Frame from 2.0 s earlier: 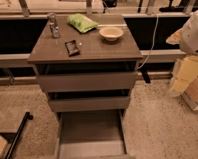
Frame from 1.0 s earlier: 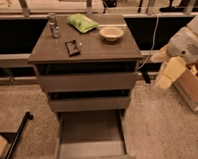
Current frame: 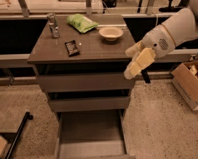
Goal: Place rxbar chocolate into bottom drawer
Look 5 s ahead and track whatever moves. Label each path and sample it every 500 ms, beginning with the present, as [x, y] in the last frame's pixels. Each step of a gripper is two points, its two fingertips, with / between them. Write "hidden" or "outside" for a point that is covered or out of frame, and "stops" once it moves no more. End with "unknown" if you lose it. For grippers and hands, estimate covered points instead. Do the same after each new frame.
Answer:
robot gripper with yellow fingers: [127, 76]/[126, 53] [105, 73]/[113, 47] [90, 63]/[101, 37] [80, 56]/[94, 31] [77, 57]/[94, 33] [68, 55]/[87, 32] [61, 55]/[80, 34] [61, 55]/[78, 38] [64, 51]/[73, 42] [66, 48]/[72, 42] [69, 42]/[71, 39]

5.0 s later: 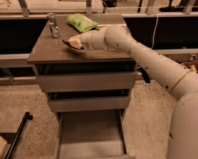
black rxbar chocolate bar: [73, 45] [76, 48] [77, 57] [77, 57] [77, 57] [77, 57] [77, 57] [76, 56] [76, 56] [75, 55] [76, 53]
robot gripper with yellow fingers: [69, 42]/[71, 39] [72, 39]/[74, 37] [74, 39]/[75, 36] [71, 40]/[73, 37] [68, 45]/[71, 41] [64, 59]/[78, 43] [63, 70]/[83, 47] [66, 66]/[82, 49] [70, 62]/[80, 50] [72, 59]/[79, 51] [73, 57]/[80, 49]

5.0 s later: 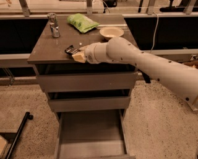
black rxbar chocolate bar: [76, 53] [79, 45] [79, 44] [86, 69] [94, 98] [93, 102] [93, 106] [94, 114] [94, 123] [94, 124] [94, 125]
robot gripper with yellow fingers: [73, 57]/[80, 49] [76, 49]/[83, 42] [78, 47]/[84, 40] [85, 72]/[92, 65] [92, 101]/[100, 93] [92, 105]/[99, 98] [92, 108]/[99, 102] [92, 117]/[99, 111] [93, 125]/[99, 120] [92, 126]/[99, 121] [92, 127]/[98, 123]

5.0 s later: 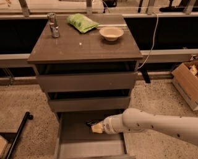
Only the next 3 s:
black rxbar chocolate bar: [94, 125] [95, 126] [96, 126] [99, 130] [101, 134] [103, 133] [102, 133]
robot gripper with yellow fingers: [92, 127]/[98, 123] [94, 128]/[99, 124] [96, 128]/[101, 124] [99, 132]/[103, 128] [102, 136]/[105, 133] [103, 134]/[107, 132] [102, 134]/[106, 131]

